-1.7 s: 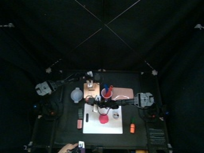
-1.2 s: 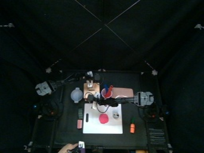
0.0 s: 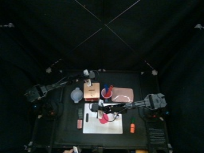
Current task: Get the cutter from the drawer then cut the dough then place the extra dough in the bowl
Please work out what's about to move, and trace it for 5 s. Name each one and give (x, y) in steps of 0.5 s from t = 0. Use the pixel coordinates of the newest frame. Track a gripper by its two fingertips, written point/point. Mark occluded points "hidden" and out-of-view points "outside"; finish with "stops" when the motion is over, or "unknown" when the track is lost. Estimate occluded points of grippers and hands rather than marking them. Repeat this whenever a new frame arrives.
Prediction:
left gripper: (90, 85)/(89, 83) (92, 91)/(91, 89) (94, 97)/(93, 95) (95, 100)/(94, 99) (95, 100)/(95, 99) (95, 100)/(95, 99) (94, 100)/(94, 98) (93, 100)/(93, 99) (93, 100)/(93, 99) (95, 103)/(94, 102) (97, 108)/(97, 107)
right gripper: (101, 112)/(102, 107) (106, 115)/(108, 109) (112, 117)/(114, 112) (114, 118)/(116, 113) (112, 118)/(114, 114) (110, 118)/(111, 114) (106, 119)/(106, 115) (104, 120)/(104, 116) (103, 120)/(104, 117) (105, 119)/(105, 115) (107, 118)/(107, 113)

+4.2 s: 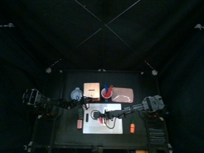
left gripper: (93, 100)/(93, 99) (95, 105)/(95, 104) (97, 110)/(97, 108) (99, 114)/(99, 113) (101, 116)/(101, 114) (101, 120)/(101, 114) (101, 121)/(102, 115) (102, 120)/(102, 116) (102, 120)/(102, 117) stops
right gripper: (103, 120)/(104, 117) (106, 119)/(106, 115) (108, 118)/(108, 113) (110, 117)/(110, 111) (108, 118)/(107, 112) (106, 120)/(105, 114) (105, 123)/(106, 116) (105, 121)/(106, 117) (105, 120)/(105, 117) stops

